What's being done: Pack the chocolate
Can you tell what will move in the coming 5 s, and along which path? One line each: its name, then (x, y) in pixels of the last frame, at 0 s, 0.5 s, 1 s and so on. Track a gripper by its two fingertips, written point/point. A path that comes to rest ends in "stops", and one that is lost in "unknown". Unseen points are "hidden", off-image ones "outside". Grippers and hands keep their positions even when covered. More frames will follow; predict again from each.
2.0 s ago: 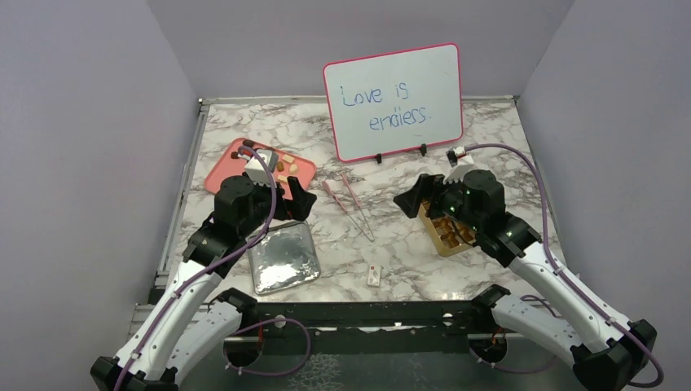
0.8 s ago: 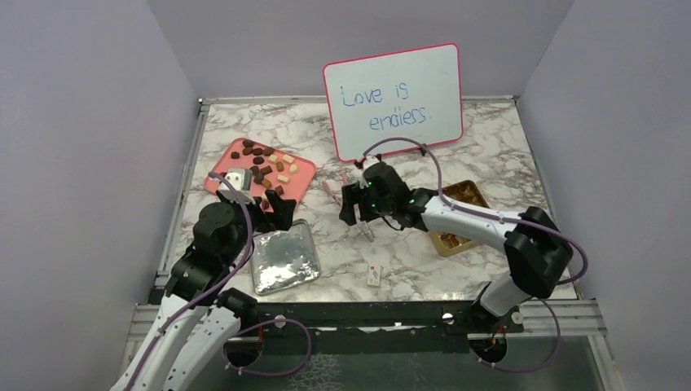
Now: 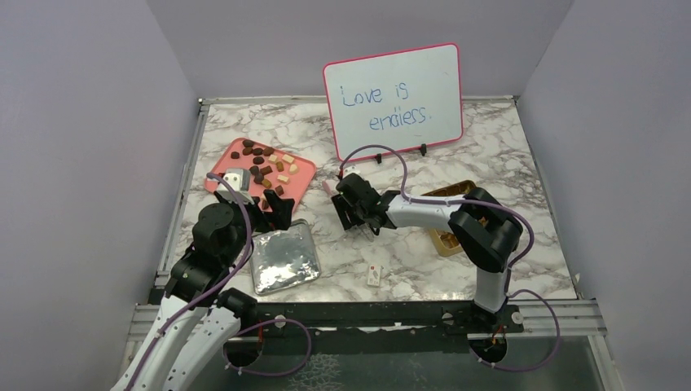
pink-tipped metal tongs: (351, 206) (354, 209) (358, 211) (361, 212) (359, 212) (357, 213) (359, 216) (337, 207) (318, 201) (311, 200) (305, 200)
robot's left gripper: (260, 197)/(292, 199) (259, 197)/(291, 198) (260, 203)/(292, 201) (260, 203)/(291, 201) (291, 196)/(319, 192) (309, 199)/(335, 193) (303, 200)/(329, 195) (271, 186)/(302, 188) (245, 195)/(277, 194) (237, 195)/(270, 193) (237, 195)/(270, 193)
robot's right gripper: (344, 219)/(363, 210) (348, 217)/(359, 211) (356, 219)/(366, 215) (361, 221)/(370, 216) (358, 224)/(366, 219) (353, 218)/(361, 211) (356, 221)/(364, 214) (340, 214)/(348, 207) (306, 209)/(314, 202) (300, 208)/(309, 201) (298, 207)/(306, 201)

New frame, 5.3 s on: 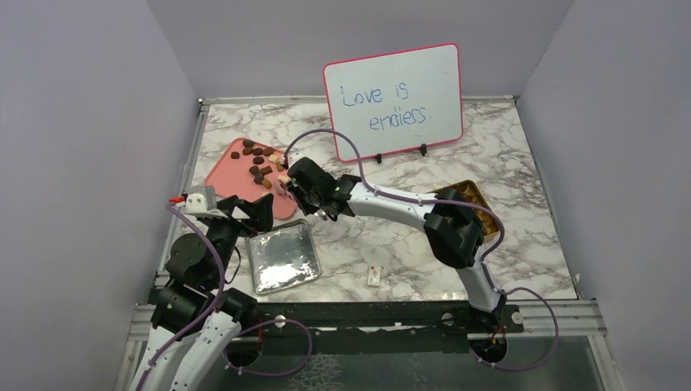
pink-tipped metal tongs: (301, 200) (318, 202) (346, 206) (384, 206) (413, 217) (426, 219) (426, 218) (424, 217) (424, 217) (420, 213) (415, 207)
brown chocolate piece: (280, 190) (298, 189) (329, 187) hidden hidden hidden hidden hidden hidden hidden hidden
robot's left gripper: (237, 195)/(270, 193) (238, 195)/(271, 193) (253, 196)/(285, 195) (270, 203)/(301, 204) (268, 202)/(299, 203) stops
robot's right gripper: (300, 206)/(305, 202) (308, 208)/(312, 205) (341, 209)/(346, 207) (380, 208)/(386, 208) (418, 216)/(424, 217) (432, 219)/(437, 221) (425, 217)/(431, 218) (426, 219)/(434, 221) (426, 220)/(436, 223) (427, 220)/(438, 222) (413, 210)/(422, 211)

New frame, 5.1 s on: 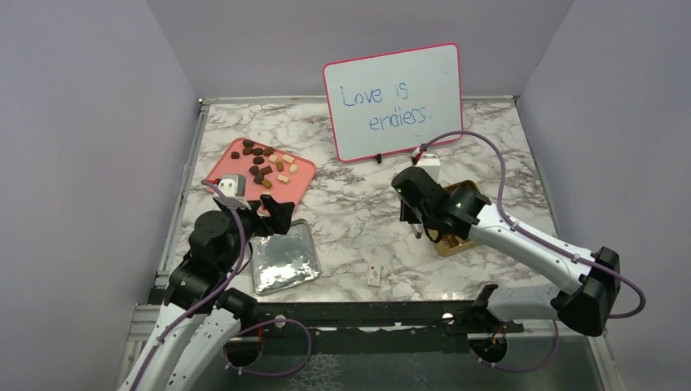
pink-tipped metal tongs: (413, 206) (354, 207) (308, 208) (291, 211) (288, 216) (290, 217) (295, 219) (338, 220) (383, 219) (428, 217) (439, 217)
brown chocolate piece: hidden hidden hidden hidden (266, 203) (269, 204) (272, 204) (316, 200) hidden hidden hidden
robot's left gripper: (261, 201)/(292, 202) (238, 200)/(270, 197) (229, 202)/(261, 196) stops
robot's right gripper: (403, 208)/(412, 208) (349, 209)/(357, 207) (302, 216)/(311, 212) (287, 217)/(296, 213) (282, 221)/(290, 219) (284, 225)/(290, 223) (295, 228)/(299, 226) (337, 226)/(341, 225) (393, 215)/(398, 215) (432, 214)/(437, 215) (438, 218)/(444, 219)

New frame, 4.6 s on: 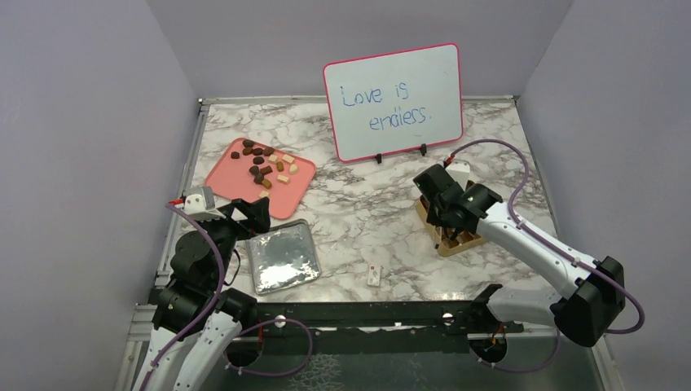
pink-tipped metal tongs: (437, 217) (439, 217) (441, 217) (435, 208) (408, 200) (364, 197) (310, 199) (302, 190) (303, 191) (304, 191) (308, 196)
robot's right gripper: (436, 215)/(441, 216) (438, 218)/(444, 219) (437, 217)/(446, 219) (435, 211)/(445, 212) (408, 200)/(416, 200) (360, 204)/(367, 201) (310, 205)/(317, 199) (303, 196)/(309, 190) (306, 202)/(312, 195) stops

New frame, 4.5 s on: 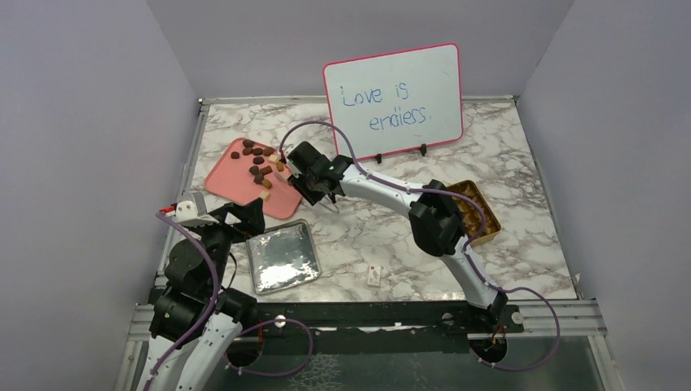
pink-tipped metal tongs: (304, 191) (308, 196) (311, 201) (319, 206) (346, 212) (387, 222) (424, 213) (439, 210) (441, 211) (444, 211) (449, 206)
white rectangular chocolate: (283, 178) (284, 182) (285, 186) (292, 187) (323, 188) hidden hidden hidden hidden hidden hidden
robot's right gripper: (308, 199)/(315, 191) (310, 203)/(317, 195) (312, 208)/(315, 204) (321, 214)/(324, 211) (347, 220)/(351, 218) (382, 226)/(387, 225) (424, 214)/(429, 215) (444, 211)/(449, 213) (443, 214)/(450, 217) (440, 214)/(450, 218) (444, 208)/(455, 212)

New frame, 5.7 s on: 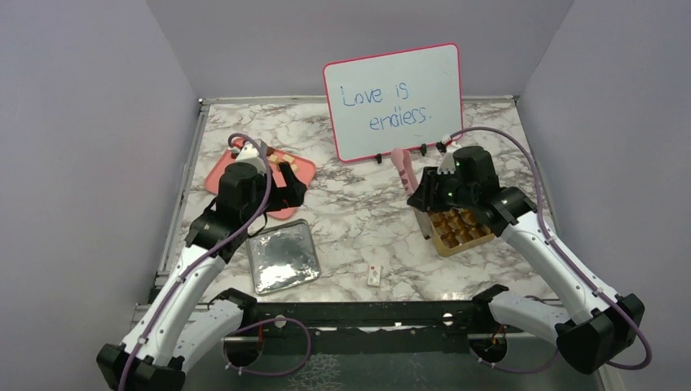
pink-tipped metal tongs: (410, 193) (364, 214) (344, 215) (341, 207) (329, 197) (319, 189) (308, 180) (305, 178) (307, 180) (311, 185) (315, 191)
robot's left gripper: (274, 189)/(305, 186) (299, 173)/(325, 168) (308, 186)/(330, 179) (284, 194)/(311, 187) (254, 186)/(285, 178) (230, 194)/(262, 186) (225, 195)/(258, 186) stops
robot's right gripper: (408, 201)/(416, 200) (364, 225)/(370, 221) (343, 222)/(349, 216) (341, 215)/(348, 209) (323, 205)/(330, 199) (307, 182)/(315, 176) (304, 183)/(312, 176) (307, 186)/(313, 180) (312, 191)/(317, 186) (314, 195)/(319, 190) (317, 198)/(323, 193)

